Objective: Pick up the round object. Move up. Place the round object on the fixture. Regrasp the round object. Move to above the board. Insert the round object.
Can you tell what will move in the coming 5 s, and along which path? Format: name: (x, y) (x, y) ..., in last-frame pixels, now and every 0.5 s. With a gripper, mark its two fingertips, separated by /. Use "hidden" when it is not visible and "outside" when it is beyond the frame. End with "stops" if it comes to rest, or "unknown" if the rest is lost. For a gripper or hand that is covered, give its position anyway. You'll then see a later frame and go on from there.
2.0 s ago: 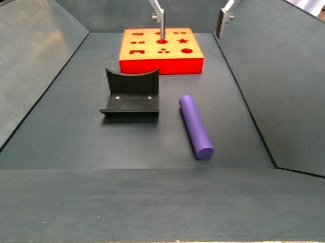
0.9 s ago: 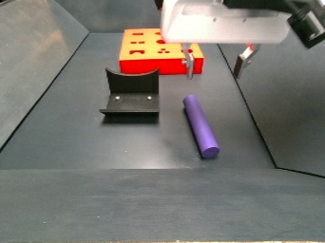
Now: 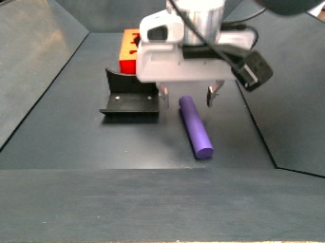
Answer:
purple cylinder: (195, 126) (195, 124) (196, 123) (196, 122) (195, 122) (199, 101) (203, 80) (201, 55) (191, 21) (171, 7) (150, 3)
gripper: (168, 106)/(205, 105) (171, 114)/(206, 113) (182, 114)/(198, 113) (182, 110)/(198, 109) (181, 109)/(197, 109) (184, 93)/(201, 93) (185, 75)/(203, 75) (188, 49)/(208, 48) (176, 17)/(197, 18) (157, 3)/(178, 4) (140, 1)/(161, 2)

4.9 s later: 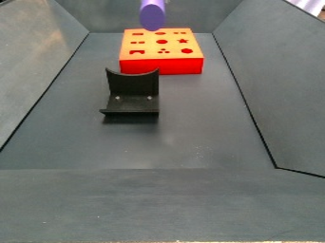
purple cylinder: (153, 0) (141, 16) (132, 30) (134, 36) (136, 41) (137, 55) (136, 63) (136, 71) (136, 76) stops
gripper: (143, 1)/(164, 2) (132, 12)/(151, 12) (123, 18)/(142, 18) (124, 15)/(142, 15) (124, 13)/(142, 12) (126, 34)/(143, 34) (127, 57)/(143, 57) (114, 45)/(151, 45) (110, 15)/(150, 15) outside outside

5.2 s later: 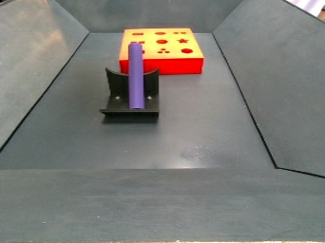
purple cylinder: (136, 76) (136, 76) (136, 76) (136, 76) (136, 76) (136, 76) (136, 76) (133, 61) (131, 47) (129, 32) (132, 19)
gripper: outside outside outside outside outside (108, 5)/(150, 1) (112, 39)/(151, 36) (122, 60)/(144, 58) (121, 42)/(138, 40) (115, 9)/(134, 6) outside

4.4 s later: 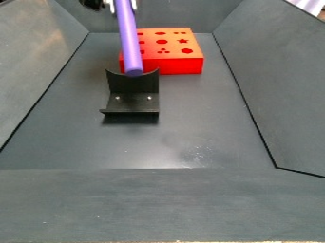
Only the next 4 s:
purple cylinder: (128, 35) (131, 22) (134, 8) (151, 0) hidden hidden hidden hidden (162, 9)
gripper: (116, 17)/(135, 14) outside outside outside outside outside outside outside outside

